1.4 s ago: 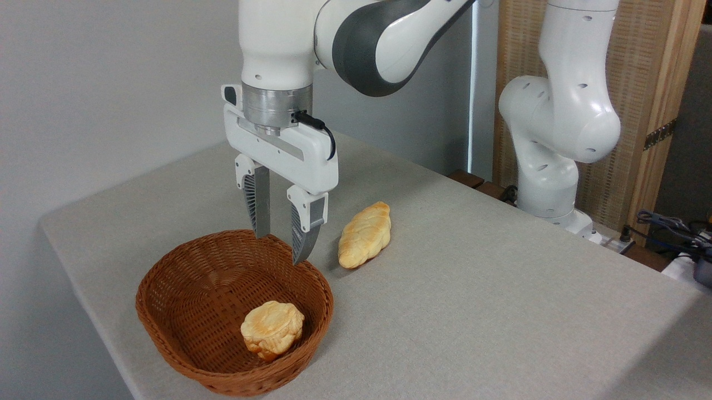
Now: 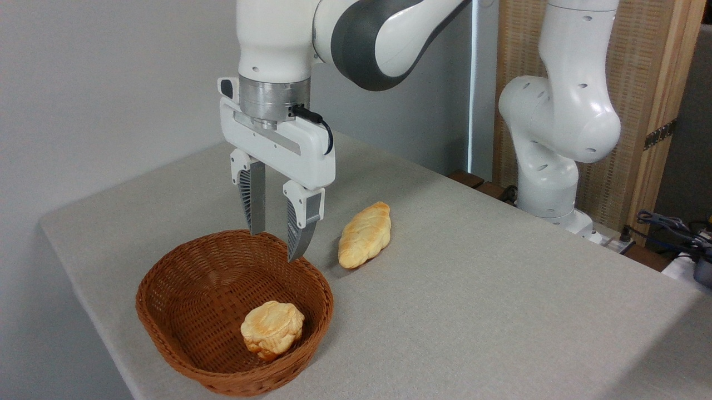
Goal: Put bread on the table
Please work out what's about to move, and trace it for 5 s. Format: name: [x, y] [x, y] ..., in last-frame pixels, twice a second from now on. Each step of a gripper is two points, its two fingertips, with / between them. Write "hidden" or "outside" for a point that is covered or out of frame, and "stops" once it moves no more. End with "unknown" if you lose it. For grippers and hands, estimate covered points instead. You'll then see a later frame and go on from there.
round bread roll: [273, 330] [273, 330] [273, 330] [273, 330] [276, 331] [275, 331] [274, 331] [245, 296] [327, 241] [371, 239] [406, 250]
robot gripper: [257, 233]/[291, 260] [242, 242]/[276, 270] [250, 277]/[277, 302] [257, 302]/[280, 324] [265, 319]/[286, 342] [268, 322]/[283, 341] [269, 323]/[281, 338] [238, 287]/[256, 303] [320, 234]/[340, 249] [322, 226]/[346, 243] [304, 229]/[333, 248]

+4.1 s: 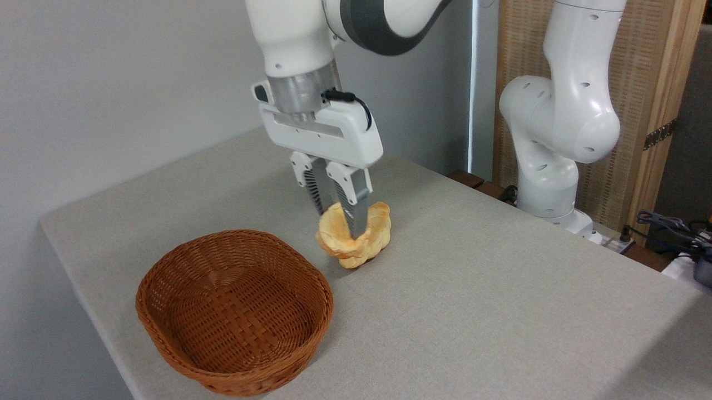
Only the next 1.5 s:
round bread roll: [344, 230] [378, 241] [413, 252] [447, 263]
robot gripper: [336, 223]/[357, 238] [318, 226]/[344, 244] [300, 229]/[330, 250] [283, 232]/[317, 256]

